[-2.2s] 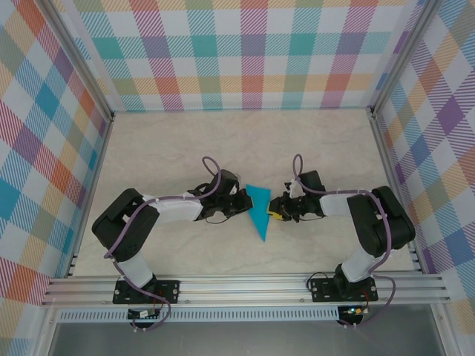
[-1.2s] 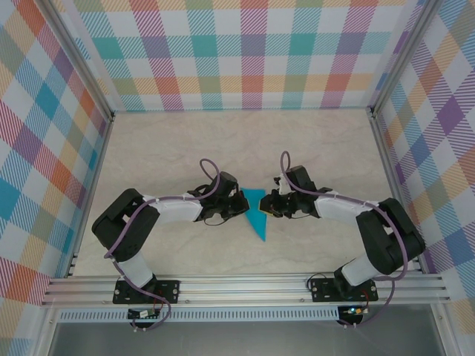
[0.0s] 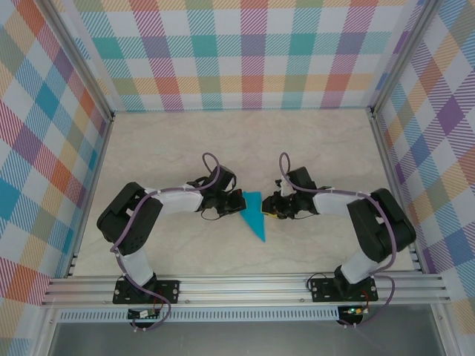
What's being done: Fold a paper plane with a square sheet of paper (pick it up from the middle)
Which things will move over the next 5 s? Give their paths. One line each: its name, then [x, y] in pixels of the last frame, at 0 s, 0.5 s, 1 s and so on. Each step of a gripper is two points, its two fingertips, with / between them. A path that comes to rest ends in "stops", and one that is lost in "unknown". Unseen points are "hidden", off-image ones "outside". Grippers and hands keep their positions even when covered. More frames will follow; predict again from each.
robot's left gripper: [244, 207]/[244, 207] [244, 207]/[244, 207] [245, 205]/[245, 205] [245, 205]/[245, 205] [245, 205]/[245, 205] [241, 205]/[245, 203] [221, 195]/[234, 189] [222, 201]/[232, 196] [232, 205]/[240, 201] [235, 207]/[243, 204] [236, 205]/[243, 202]
robot's right gripper: [261, 210]/[264, 212] [257, 218]/[265, 216] [251, 235]/[260, 228] [249, 233]/[256, 226] [251, 228]/[253, 226] [252, 226]/[252, 226] [251, 227]/[251, 227] [254, 223]/[254, 223] stops

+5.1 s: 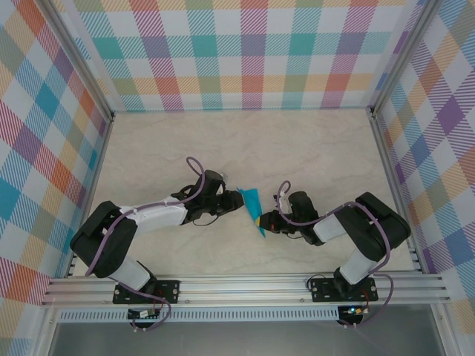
robot's left gripper: [236, 205]/[243, 202] [236, 205]/[243, 202] [236, 204]/[244, 201] [238, 202]/[247, 198] [237, 203]/[249, 195] [241, 203]/[254, 195] [240, 207]/[250, 201] [245, 204]/[245, 204] stops
robot's right gripper: [257, 222]/[257, 222] [257, 222]/[257, 222] [257, 220]/[257, 220] [259, 221]/[259, 221] [259, 222]/[260, 222] [260, 224]/[261, 224] [258, 226]/[260, 226] [258, 226]/[261, 226] [250, 231]/[260, 225] [255, 230]/[263, 223] [257, 225]/[259, 223]

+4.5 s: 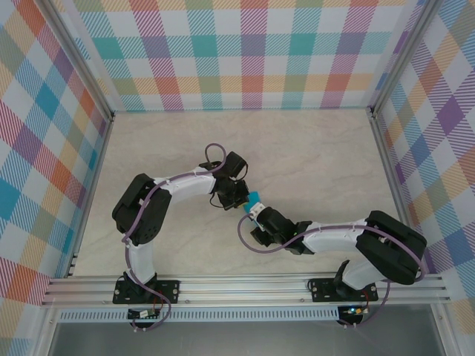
robot's left gripper: [245, 203]/[245, 203] [245, 203]/[245, 203] [242, 203]/[245, 202] [243, 202]/[243, 202] [243, 202]/[243, 202] [231, 198]/[241, 193] [211, 200]/[224, 194] [208, 202]/[222, 195] [215, 203]/[228, 197] [225, 202]/[235, 197] [233, 203]/[241, 199]
robot's right gripper: [255, 230]/[263, 222] [257, 225]/[259, 223] [257, 225]/[257, 224] [253, 227]/[258, 224] [256, 225]/[256, 225] [255, 227]/[255, 227] [256, 229]/[256, 229] [255, 228]/[255, 228] [255, 224]/[255, 224] stops

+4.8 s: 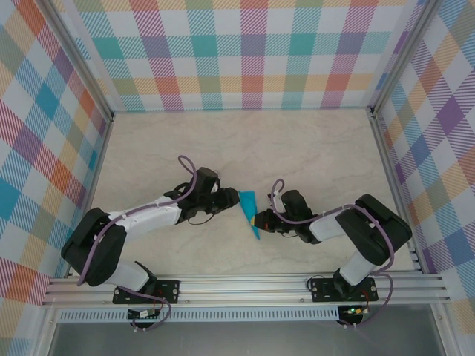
robot's left gripper: [229, 203]/[238, 199] [238, 205]/[246, 201] [248, 208]/[254, 205] stops
robot's right gripper: [252, 222]/[252, 222] [253, 222]/[253, 222] [253, 221]/[253, 221] [253, 221]/[254, 221] [256, 223]/[257, 224] [256, 225]/[257, 225] [259, 229]/[261, 230] [259, 230]/[261, 230] [265, 224]/[268, 225] [254, 228]/[254, 228] [257, 235]/[257, 235]

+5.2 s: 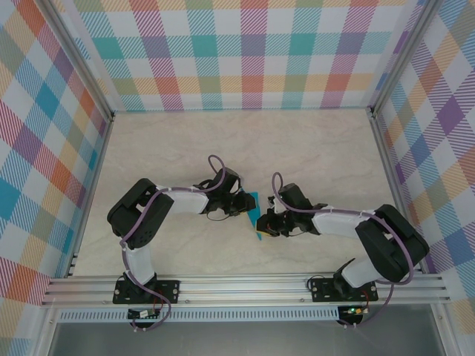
robot's left gripper: [250, 210]/[255, 208] [250, 210]/[255, 208] [251, 210]/[256, 208] [251, 210]/[256, 208] [251, 210]/[257, 208] [250, 195]/[256, 194] [244, 208]/[248, 207] [242, 203]/[247, 203] [242, 201]/[246, 200] [234, 191]/[239, 190] [229, 184]/[235, 183]
robot's right gripper: [255, 230]/[256, 230] [252, 227]/[253, 228] [257, 239]/[259, 240] [255, 222]/[257, 223] stops

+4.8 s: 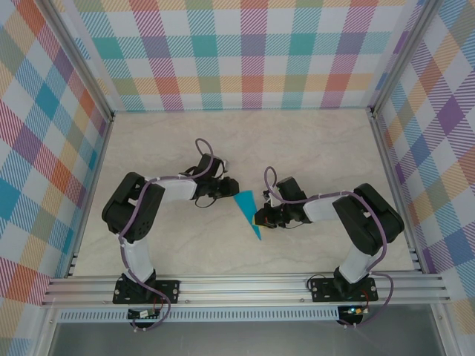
robot's left gripper: [232, 190]/[237, 189] [230, 181]/[236, 180] [237, 192]/[243, 191] [245, 196]/[251, 194] [248, 209]/[253, 208] [247, 209]/[252, 208] [248, 208]/[252, 207] [247, 208]/[252, 207] [249, 207]/[253, 206] [244, 201]/[250, 199] [241, 192]/[247, 191]
robot's right gripper: [254, 225]/[254, 225] [254, 225]/[255, 225] [255, 225]/[256, 225] [255, 225]/[256, 225] [255, 225]/[255, 225] [254, 231]/[256, 232] [254, 235]/[256, 236] [263, 243]/[266, 244] [253, 227]/[253, 228] stops

